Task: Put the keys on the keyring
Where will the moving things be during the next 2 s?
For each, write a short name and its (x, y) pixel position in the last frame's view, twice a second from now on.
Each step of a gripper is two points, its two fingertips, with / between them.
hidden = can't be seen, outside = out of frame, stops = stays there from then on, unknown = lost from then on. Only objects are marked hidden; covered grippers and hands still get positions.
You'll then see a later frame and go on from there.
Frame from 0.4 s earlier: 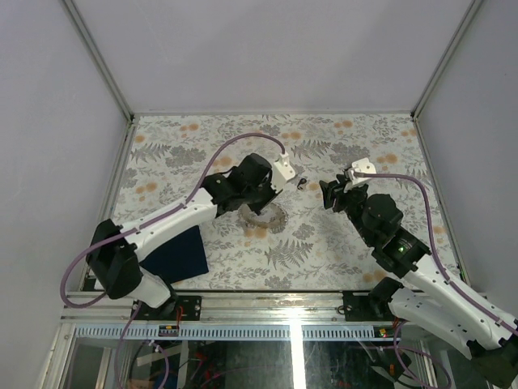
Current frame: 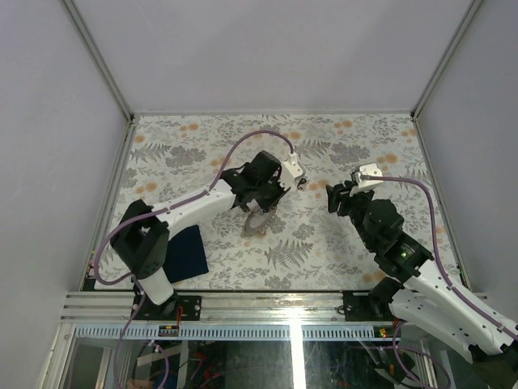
robot's left gripper: (275, 202)/(276, 202) (272, 189)/(275, 192) (221, 158)/(245, 169) (166, 162)/(198, 166) (150, 189)/(182, 188)
robot's right gripper: (327, 186)/(345, 181) (317, 194)/(344, 184) (318, 186)/(347, 173) (337, 186)/(369, 176) (368, 192)/(402, 191)

